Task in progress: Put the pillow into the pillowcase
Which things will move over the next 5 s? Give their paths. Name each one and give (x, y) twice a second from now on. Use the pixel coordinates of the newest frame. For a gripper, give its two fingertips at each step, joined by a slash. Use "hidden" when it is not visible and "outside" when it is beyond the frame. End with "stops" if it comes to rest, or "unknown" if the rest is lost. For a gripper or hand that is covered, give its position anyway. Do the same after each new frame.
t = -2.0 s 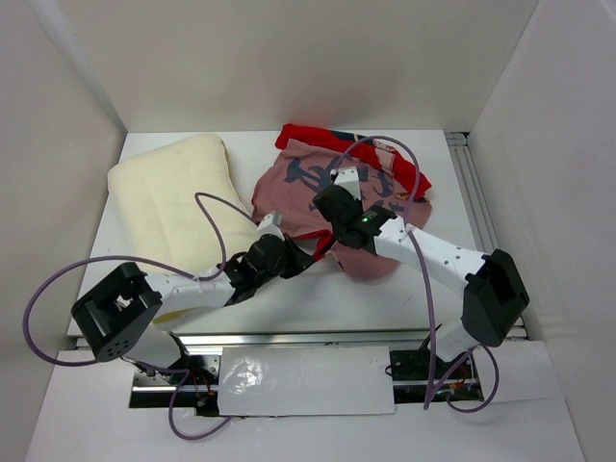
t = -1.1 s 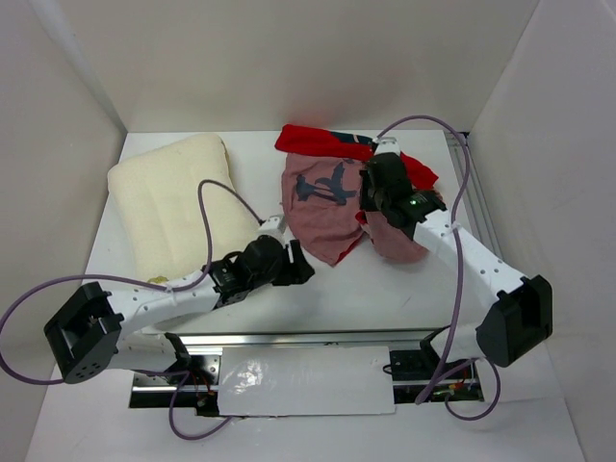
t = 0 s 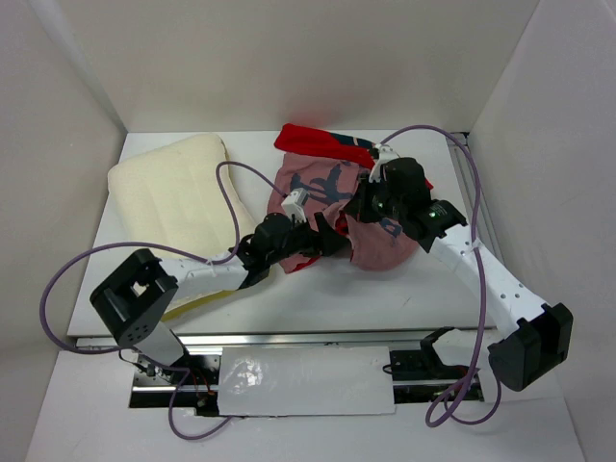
robot's left gripper: (330, 239)/(348, 240) (324, 233)/(343, 232) (350, 227)/(350, 227) (334, 237)/(334, 237) (331, 238)/(331, 238) (328, 240)/(328, 240) (298, 275)/(298, 275) (303, 269)/(303, 269) (300, 275)/(300, 275) (271, 302)/(300, 305) (318, 265)/(346, 272)
robot's right gripper: (345, 208)/(345, 208) (346, 208)/(346, 208) (347, 212)/(347, 212) (336, 236)/(351, 232) (333, 237)/(354, 233) (356, 231)/(356, 231) (402, 201)/(402, 201) (417, 167)/(417, 167) (414, 188)/(414, 188) (405, 202)/(405, 202) (393, 200)/(393, 200)

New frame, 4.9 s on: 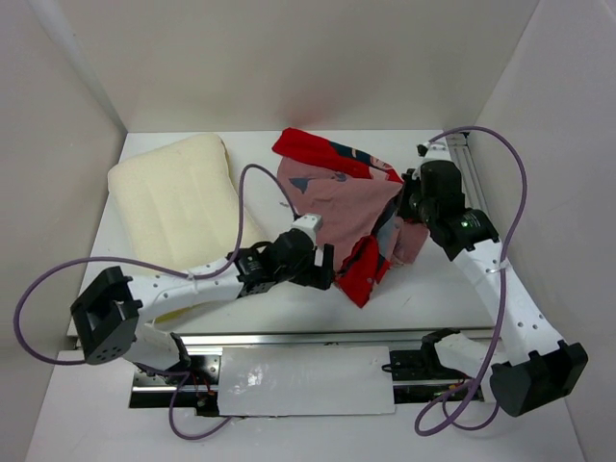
red and pink patterned pillowcase: (353, 207) (352, 207) (352, 207) (356, 205) (359, 209) (358, 213) (356, 215) (356, 217) (344, 221) (336, 224) (335, 224)
robot's left gripper: (305, 269)/(333, 277) (346, 258)/(371, 259) (368, 245)/(374, 244) (342, 255)/(342, 255) (291, 295)/(291, 295) (288, 264)/(320, 262) (331, 221)/(359, 236) (303, 176)/(304, 176) (250, 203)/(250, 203) (219, 198)/(249, 193) (191, 264)/(221, 253)
robot's right gripper: (397, 199)/(397, 199) (384, 201)/(384, 201) (381, 200)/(381, 200) (410, 195)/(410, 195) (439, 169)/(439, 169) (394, 167)/(394, 167) (385, 170)/(385, 170) (388, 184)/(388, 184) (314, 249)/(314, 249) (306, 249)/(315, 243) (302, 263)/(316, 251)

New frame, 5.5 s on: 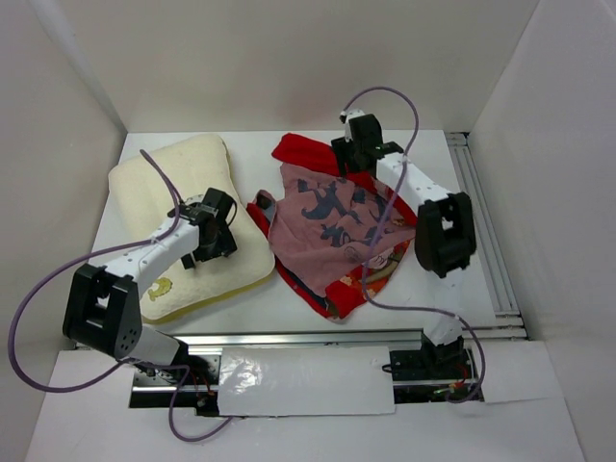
cream pillow: (188, 224) (188, 223) (209, 206) (243, 200) (245, 199) (243, 194) (210, 205) (184, 217) (205, 229) (225, 238) (245, 220)
red and pink patterned pillowcase: (335, 224) (356, 226) (384, 230) (390, 233) (391, 233) (391, 230) (391, 229) (390, 228) (389, 228) (388, 224) (389, 222)
robot's left gripper: (196, 266)/(225, 255) (213, 259)/(213, 259) (239, 227)/(239, 227) (242, 199)/(272, 196) (253, 204)/(276, 222) (279, 209)/(279, 209) (211, 198)/(211, 198) (212, 211)/(212, 211) (239, 220)/(239, 220) (266, 239)/(266, 239) (298, 217)/(298, 217)
robot's right gripper: (344, 170)/(365, 163) (398, 184)/(398, 184) (414, 174)/(444, 182) (365, 199)/(396, 199) (342, 213)/(371, 208) (337, 216)/(365, 210) (314, 237)/(334, 226) (317, 239)/(325, 234) (324, 216)/(324, 216) (326, 205)/(326, 205) (327, 225)/(327, 225)

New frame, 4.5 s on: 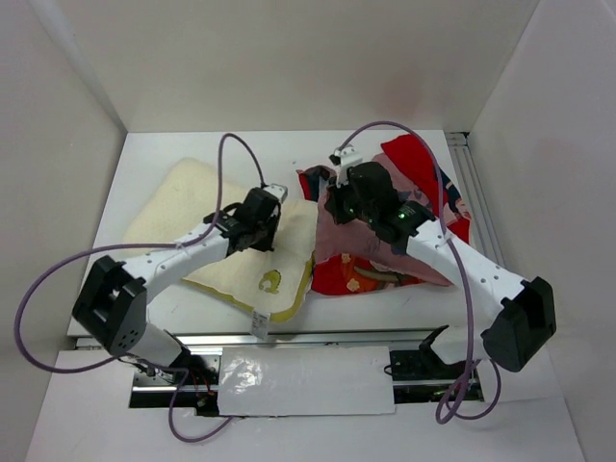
cream pillow: (226, 239) (246, 219) (252, 200) (258, 202) (261, 211) stops
red and pink patterned pillowcase: (388, 224) (389, 222) (390, 222) (387, 224) (386, 225) (385, 232) (384, 235) stops
robot's left gripper: (268, 242)/(268, 242) (300, 213)/(300, 213) (298, 192)/(298, 192) (310, 199)/(310, 199) (295, 210)/(323, 199) (251, 232)/(282, 232) (266, 216)/(295, 218) (286, 205)/(304, 207) (299, 207)/(299, 207) stops
robot's right gripper: (326, 205)/(326, 205) (328, 227)/(328, 227) (336, 233)/(336, 233) (320, 244)/(320, 244) (325, 231)/(325, 231) (325, 251)/(329, 249) (318, 217)/(337, 210) (331, 179)/(345, 177) (336, 181)/(336, 181) (326, 182)/(339, 178) (326, 178)/(326, 178)

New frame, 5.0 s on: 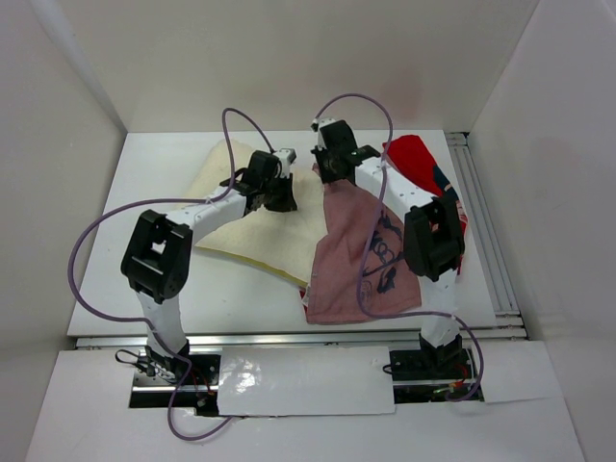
cream pillow: (260, 214) (262, 211) (259, 212) (256, 215) (258, 216) (262, 218) (273, 218) (277, 225) stops
red and pink patterned pillowcase: (381, 237) (377, 230) (376, 210) (370, 211) (369, 212) (370, 212) (371, 213) (371, 224) (371, 230) stops
robot's left gripper: (296, 207)/(296, 207) (299, 204)/(299, 204) (293, 190)/(293, 190) (268, 208)/(297, 204) (274, 241)/(301, 249) (295, 243)/(295, 243) (316, 233)/(316, 233) (309, 229)/(323, 228) (261, 217)/(291, 210) (260, 212)/(266, 210) (268, 207)/(268, 207)
robot's right gripper: (323, 177)/(323, 177) (290, 171)/(290, 171) (277, 160)/(277, 160) (312, 175)/(336, 175) (326, 252)/(347, 247) (348, 264)/(348, 264) (300, 252)/(300, 252) (295, 253)/(300, 248) (314, 209)/(337, 200) (277, 174)/(296, 164) (299, 186)/(301, 185)

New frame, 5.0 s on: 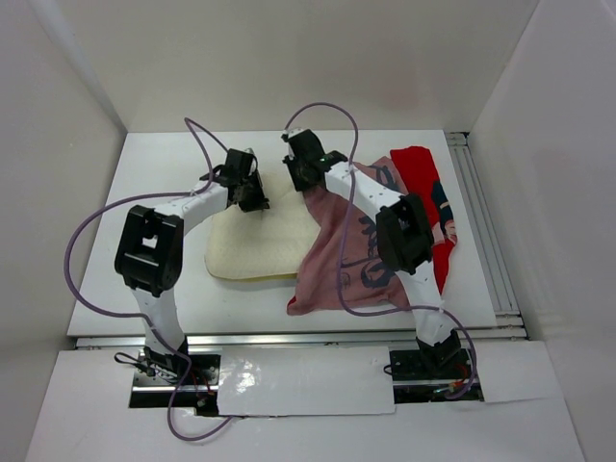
cream pillow: (275, 226) (279, 227) (281, 227) (283, 228) (276, 231) (271, 234) (271, 237) (273, 233) (278, 225) (286, 240) (289, 247)
red and pink patterned pillowcase: (374, 232) (378, 234) (381, 238) (381, 241) (372, 245) (369, 246) (373, 246) (371, 243) (365, 236) (371, 233) (372, 234)
robot's left gripper: (267, 207)/(267, 207) (270, 205)/(270, 205) (274, 206)/(274, 206) (276, 207)/(276, 207) (263, 213)/(263, 213) (260, 213)/(260, 213) (259, 215)/(259, 215) (268, 214)/(268, 214) (287, 193)/(287, 193) (279, 225)/(288, 221) (253, 246)/(279, 237)
robot's right gripper: (299, 186)/(301, 185) (304, 183)/(304, 183) (310, 185)/(310, 185) (315, 187)/(315, 187) (343, 184)/(344, 184) (312, 182)/(321, 178) (305, 194)/(307, 192) (293, 182)/(293, 182) (256, 174)/(256, 174) (255, 199)/(259, 198) (297, 199)/(321, 194)

